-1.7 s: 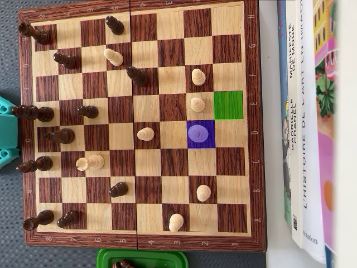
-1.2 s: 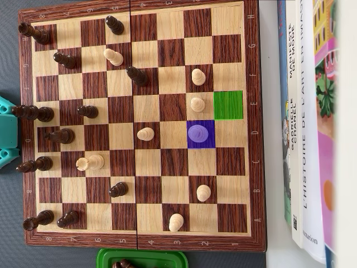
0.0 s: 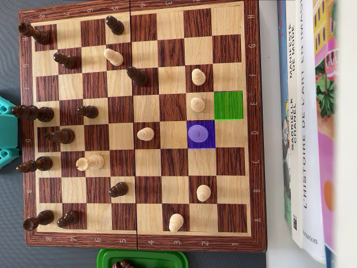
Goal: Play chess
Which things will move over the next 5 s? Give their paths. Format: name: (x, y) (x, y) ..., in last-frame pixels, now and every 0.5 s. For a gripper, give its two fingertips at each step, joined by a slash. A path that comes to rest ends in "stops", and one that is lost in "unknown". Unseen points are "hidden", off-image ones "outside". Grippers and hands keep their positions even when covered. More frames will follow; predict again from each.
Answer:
gripper: outside outside outside outside (113, 103)/(112, 134) (127, 107)/(127, 131) (148, 103)/(148, 129) (182, 110)/(182, 138) (198, 124)/(197, 151) (198, 119)/(197, 145) (206, 121)/(205, 146)

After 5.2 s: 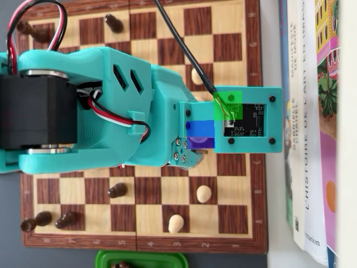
white chess king: (198, 133) (198, 133) (198, 133) (198, 133) (198, 133) (199, 133) (199, 133) (201, 128) (205, 113) (219, 103) (226, 103)
gripper: (206, 121)/(205, 146) (204, 122)/(203, 146) (204, 123)/(203, 144) (206, 122)/(205, 143) (206, 124)/(205, 144) (206, 124)/(205, 135) (206, 124)/(205, 132) (208, 118)/(208, 127) (215, 91)/(215, 100) (228, 91)/(228, 101) (234, 94)/(234, 103)

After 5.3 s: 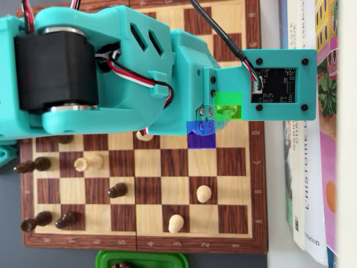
gripper: (235, 94)/(234, 103) (238, 93)/(237, 101) (237, 92)/(237, 101) (238, 92)/(237, 107) (239, 91)/(238, 115) (214, 83)/(213, 111) (139, 98)/(138, 126) (97, 123)/(95, 147) (90, 125)/(89, 146) (109, 128)/(108, 149) (123, 127)/(122, 151)

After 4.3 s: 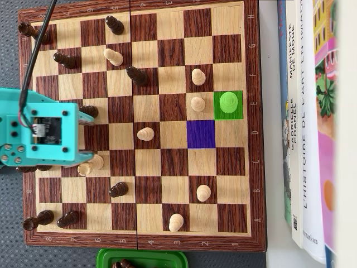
gripper: (97, 126)/(96, 146) (121, 128)/(120, 150) (120, 123)/(120, 150) (48, 104)/(48, 147) outside outside outside outside stops

